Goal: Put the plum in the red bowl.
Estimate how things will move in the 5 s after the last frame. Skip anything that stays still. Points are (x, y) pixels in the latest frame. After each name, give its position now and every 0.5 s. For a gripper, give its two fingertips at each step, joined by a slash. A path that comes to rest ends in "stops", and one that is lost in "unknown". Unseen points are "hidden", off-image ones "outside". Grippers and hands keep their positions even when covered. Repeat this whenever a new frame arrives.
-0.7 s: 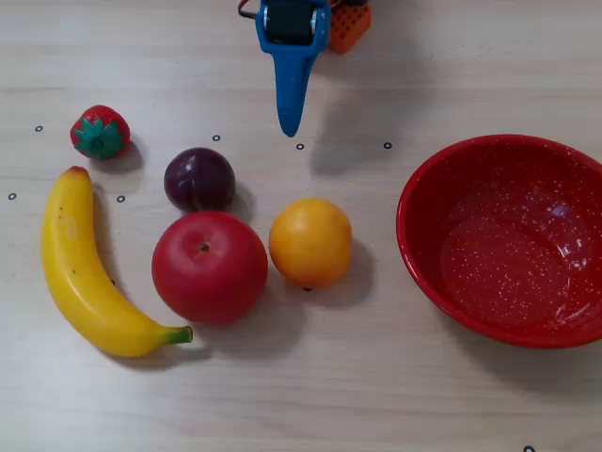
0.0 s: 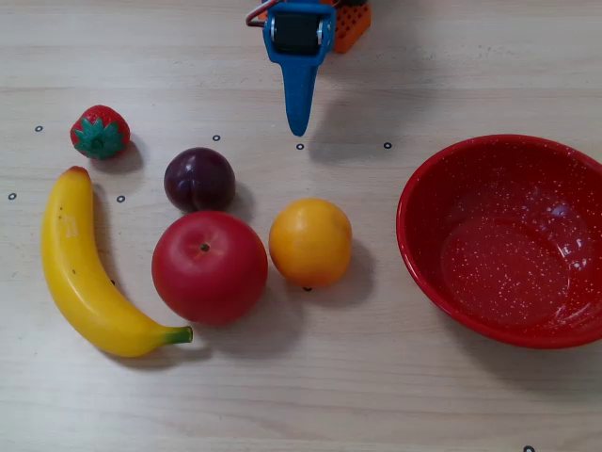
dark purple plum: (199, 182) (199, 182) (199, 182) (199, 182) (199, 182) (199, 184) (199, 187) (204, 179) (184, 130) (377, 54) (495, 154)
blue robot gripper: (298, 135)/(299, 130) (249, 108)/(255, 102) (203, 118)/(220, 90) (184, 179)/(204, 112) (195, 216)/(201, 148) (195, 229)/(199, 163) (192, 236)/(198, 172) (199, 226)/(201, 165) (181, 184)/(184, 119) (400, 98)/(368, 54) (532, 200)/(472, 151)

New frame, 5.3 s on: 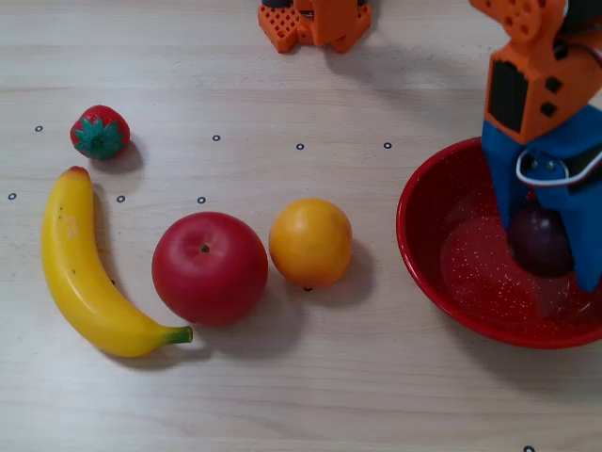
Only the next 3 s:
dark purple plum: (546, 239) (540, 246) (550, 256) (545, 287) (540, 268) stops
blue robot gripper: (588, 290)/(513, 233) (580, 297)/(505, 237) (567, 300)/(480, 234) (366, 68)/(361, 58) (309, 65)/(309, 58) (297, 94)/(298, 89) (295, 132)/(296, 127)

